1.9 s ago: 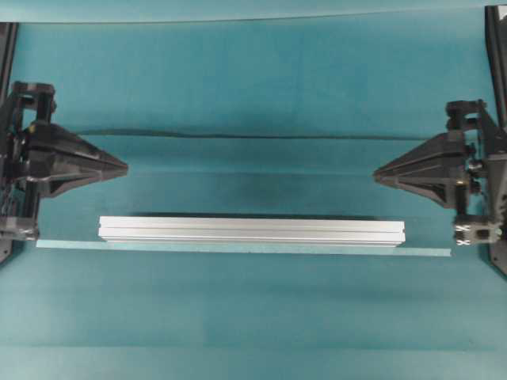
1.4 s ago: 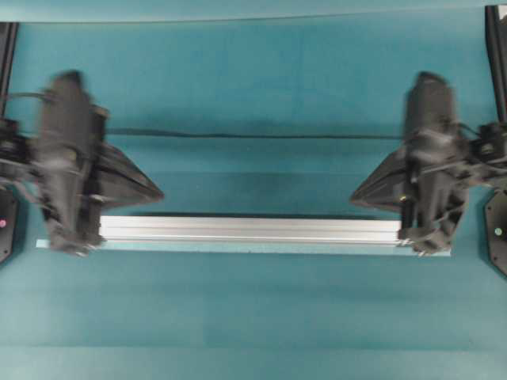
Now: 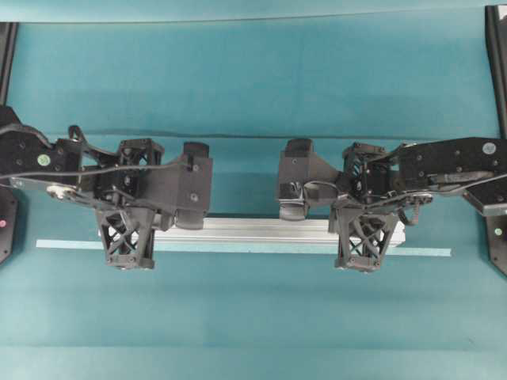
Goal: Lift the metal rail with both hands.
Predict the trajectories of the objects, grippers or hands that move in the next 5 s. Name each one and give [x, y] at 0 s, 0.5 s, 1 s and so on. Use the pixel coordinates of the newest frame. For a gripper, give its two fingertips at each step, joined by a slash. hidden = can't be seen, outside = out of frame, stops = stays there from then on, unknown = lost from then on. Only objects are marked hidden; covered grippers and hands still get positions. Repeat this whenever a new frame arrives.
metal rail: [252, 231] [252, 231] [252, 231] [252, 231] [252, 231] [252, 231] [252, 231] [252, 231] [251, 226] [249, 218] [248, 208]
left gripper: [157, 214]/[157, 219] [159, 202]/[159, 234] [162, 197]/[162, 243] [166, 201]/[166, 245] [170, 205]/[170, 248] [170, 211]/[170, 244] [170, 219]/[170, 237] [170, 219]/[170, 237] [165, 214]/[165, 233] [157, 206]/[157, 227] [148, 196]/[148, 220]
right gripper: [335, 217]/[335, 222] [335, 205]/[334, 236] [335, 201]/[334, 246] [335, 205]/[334, 249] [334, 209]/[333, 252] [332, 215]/[331, 248] [330, 222]/[330, 241] [330, 222]/[330, 241] [333, 217]/[333, 236] [338, 208]/[337, 230] [344, 199]/[343, 222]

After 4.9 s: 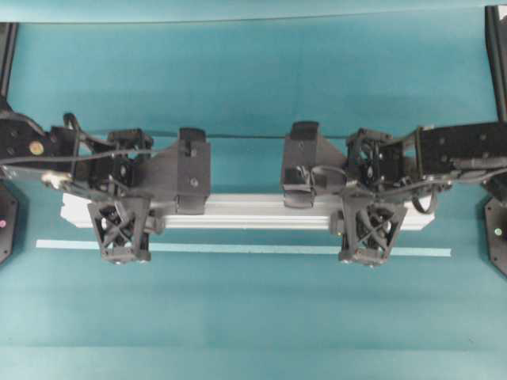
metal rail: [248, 211] [249, 198] [249, 185] [250, 176] [250, 173] [250, 184] [251, 197] [243, 211] [246, 218] [250, 223] [251, 226]
left gripper: [151, 199]/[151, 222] [139, 186]/[139, 211] [128, 172]/[128, 199] [119, 162]/[119, 192] [116, 159]/[116, 190] [130, 169]/[129, 197] [148, 183]/[147, 208] [155, 198]/[154, 219] [162, 207]/[162, 226] [168, 212]/[168, 231] [170, 215]/[170, 233]
right gripper: [341, 202]/[341, 225] [352, 188]/[352, 213] [363, 173]/[362, 201] [370, 164]/[370, 194] [372, 162]/[372, 193] [362, 173]/[361, 201] [348, 188]/[348, 213] [332, 204]/[331, 225] [327, 210]/[326, 230] [326, 216]/[326, 234] [327, 219]/[326, 237]

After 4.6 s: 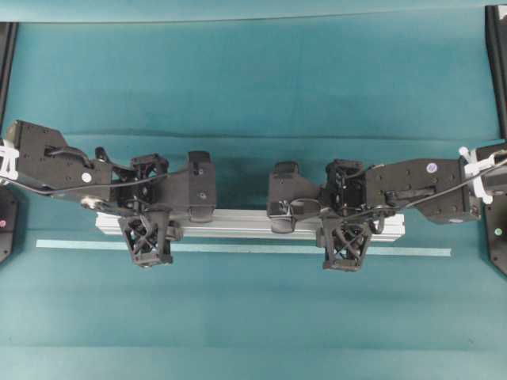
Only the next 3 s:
left gripper: [170, 213]/[170, 232] [170, 215]/[170, 234] [170, 217]/[170, 236] [170, 219]/[170, 237] [170, 219]/[170, 237] [178, 216]/[179, 250] [181, 202]/[181, 247]
right gripper: [326, 217]/[326, 235] [327, 219]/[326, 237] [328, 221]/[327, 239] [329, 223]/[328, 242] [329, 220]/[329, 244] [328, 208]/[327, 245] [317, 193]/[317, 237]

